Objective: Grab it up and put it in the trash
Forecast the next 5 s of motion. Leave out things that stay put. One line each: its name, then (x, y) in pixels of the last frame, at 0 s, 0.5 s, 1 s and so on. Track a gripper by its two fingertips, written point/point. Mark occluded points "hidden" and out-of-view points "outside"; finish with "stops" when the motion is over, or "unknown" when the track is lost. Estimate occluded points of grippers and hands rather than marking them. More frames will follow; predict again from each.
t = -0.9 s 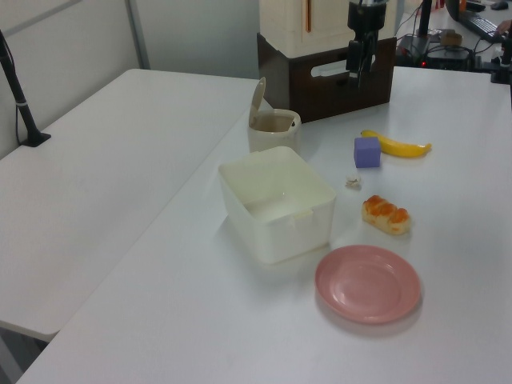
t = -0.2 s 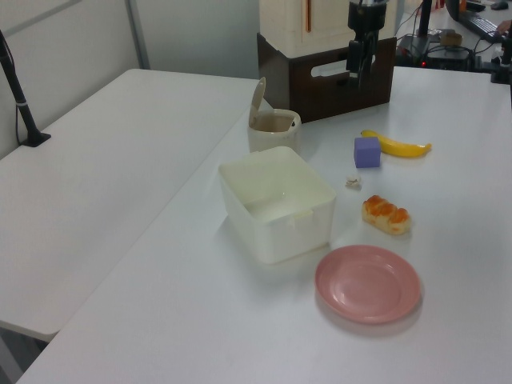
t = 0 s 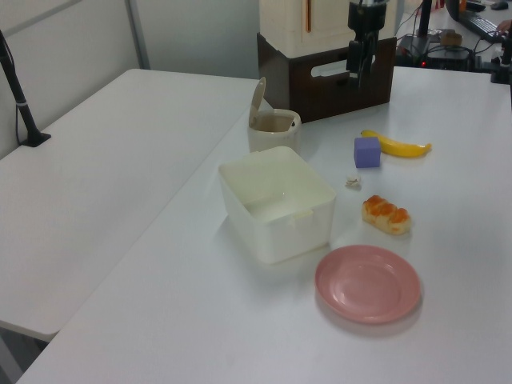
small crumpled white paper ball: (354, 181) (354, 181) (354, 181) (354, 181) (354, 181) (354, 181) (352, 180) (331, 146) (293, 92) hidden hidden
gripper: (365, 73)/(354, 87) (365, 88)/(356, 103) (358, 111)/(352, 126) (360, 139)/(356, 156) (362, 155)/(361, 170) (357, 171)/(357, 184) (355, 178)/(355, 183) (334, 144)/(333, 147) (299, 92)/(298, 94) (289, 80)/(280, 88) (322, 97)/(308, 112)

